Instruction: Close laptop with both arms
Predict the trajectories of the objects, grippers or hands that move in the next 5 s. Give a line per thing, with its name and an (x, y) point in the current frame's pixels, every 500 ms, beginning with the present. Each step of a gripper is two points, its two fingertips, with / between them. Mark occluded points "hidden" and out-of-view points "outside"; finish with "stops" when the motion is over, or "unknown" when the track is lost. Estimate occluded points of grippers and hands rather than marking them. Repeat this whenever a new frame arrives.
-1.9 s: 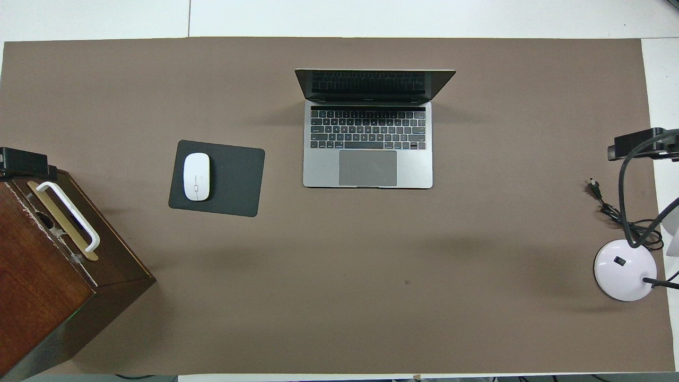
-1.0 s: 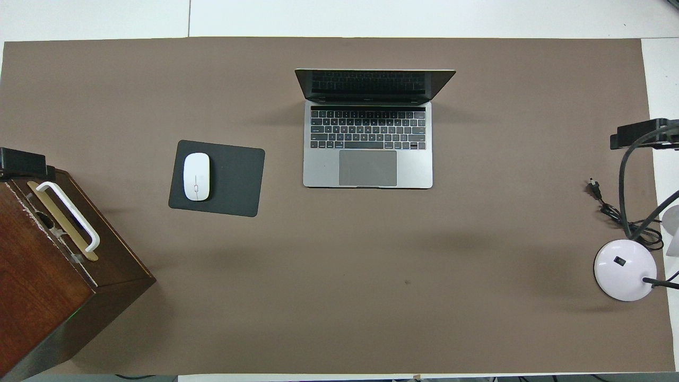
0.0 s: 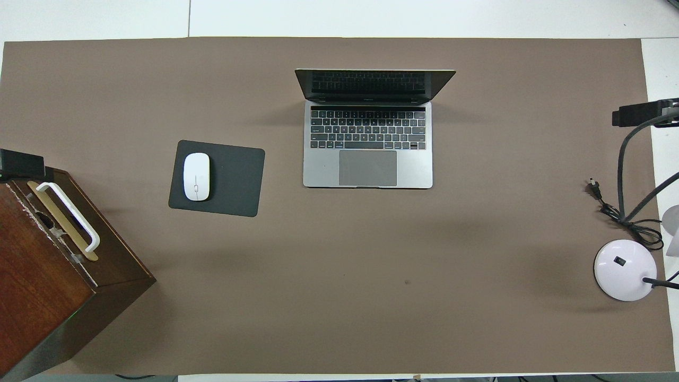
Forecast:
robot's left gripper: (46, 174)/outside (35, 174)/(12, 178) (25, 152)/(24, 152) (54, 129)/(54, 129) (156, 129)/(156, 129) (247, 170)/(247, 170) (278, 173)/(278, 173) (298, 168)/(298, 167) (310, 159)/(310, 159) stops
robot's right gripper: (678, 111)/(618, 115) (664, 84)/(625, 89) (615, 26)/(614, 26) outside outside outside (369, 8)/(368, 8) (369, 14)/(369, 15) (375, 21)/(374, 21) (381, 27)/(381, 27) (372, 38)/(372, 38)

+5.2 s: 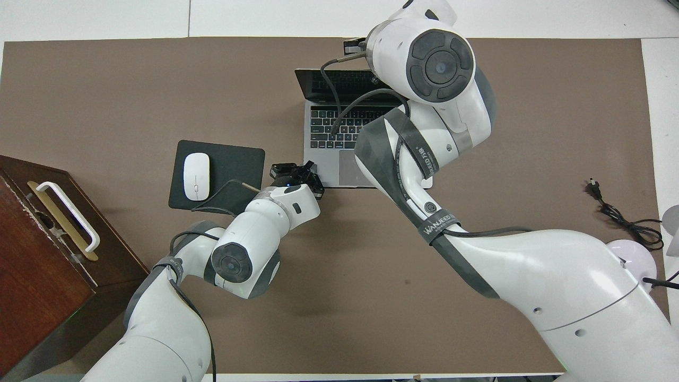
silver laptop: (370, 128) (370, 129) (370, 138) (370, 142) stops
robot's right gripper: (371, 41)/(371, 41) (366, 61)/(366, 61) (362, 80)/(362, 80) (363, 101)/(362, 101) (361, 125)/(361, 125) (363, 141)/(362, 141) (364, 149)/(363, 149) (364, 150)/(364, 150) (364, 149)/(364, 149) (397, 134)/(396, 134) (472, 117)/(448, 118)

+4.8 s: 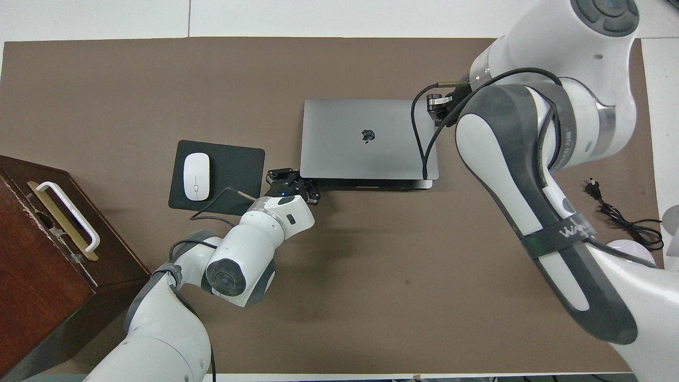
robot's left gripper: (307, 166)/(306, 166) (294, 174)/(293, 174) (272, 178)/(272, 178) (229, 169)/(228, 169) (177, 166)/(139, 163) (99, 161)/(49, 167) (61, 180)/(5, 186) (48, 190)/outside (54, 182)/outside stops
robot's right gripper: (444, 120)/(437, 120) (515, 104)/(470, 111) (641, 83)/(581, 100) outside/(675, 100) outside/(643, 126) outside/(640, 131) outside/(639, 134) outside/(634, 136) outside/(629, 142) outside/(623, 152) (676, 156)/(618, 158)

